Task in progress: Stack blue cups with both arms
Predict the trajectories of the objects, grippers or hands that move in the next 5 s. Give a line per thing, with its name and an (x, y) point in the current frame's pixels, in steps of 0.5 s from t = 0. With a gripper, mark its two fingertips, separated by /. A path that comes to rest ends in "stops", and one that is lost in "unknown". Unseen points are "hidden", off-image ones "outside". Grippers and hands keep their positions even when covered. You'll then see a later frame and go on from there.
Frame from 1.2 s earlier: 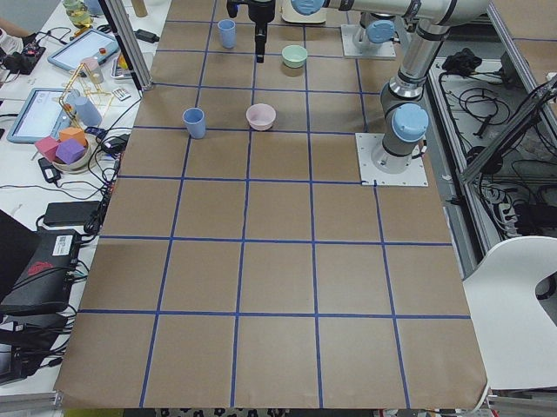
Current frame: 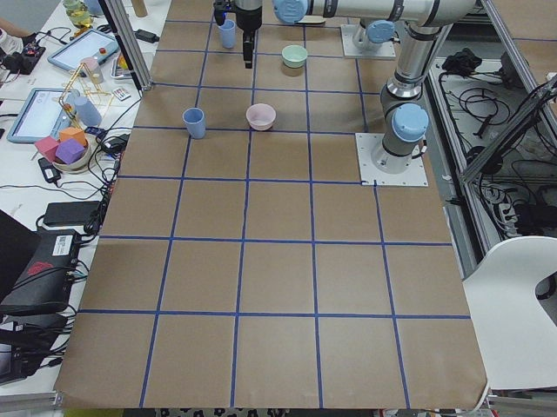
blue cup: (195, 123) (195, 123) (195, 123) (199, 116) (209, 95) (220, 76) (231, 75) (236, 74) stops
blue cup: (227, 33) (227, 33) (227, 33) (227, 33) hidden hidden (226, 33) (228, 29) (230, 23) (237, 37) (238, 48)
right gripper: (249, 69)/(249, 64) (227, 88)/(227, 84) (204, 107)/(206, 103) (195, 110)/(197, 106) (208, 88)/(209, 85) (220, 68)/(221, 65) (230, 67)/(231, 64) (238, 60)/(239, 56) (245, 48)/(245, 45) (261, 57)/(261, 53) (264, 60)/(264, 56)
left gripper: outside outside outside outside outside outside outside outside (230, 13)/(230, 10) (238, 28)/(236, 25) (240, 39)/(238, 36)

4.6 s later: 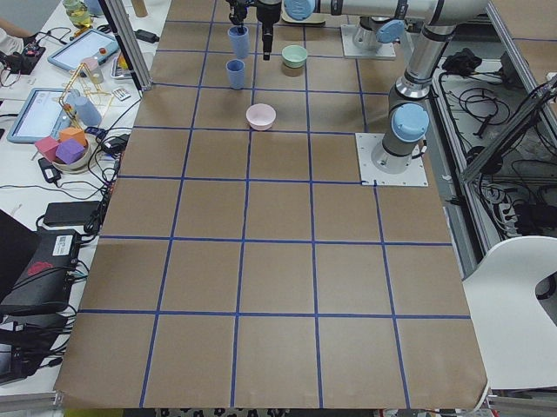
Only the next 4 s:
blue cup: (238, 42) (238, 50) (237, 55) (236, 58) (235, 61) stops
left gripper: (240, 33)/(238, 30) (240, 41)/(238, 39) (239, 46)/(237, 44) (237, 47)/(237, 43) (235, 46)/(237, 41) (233, 46)/(238, 39) outside outside outside

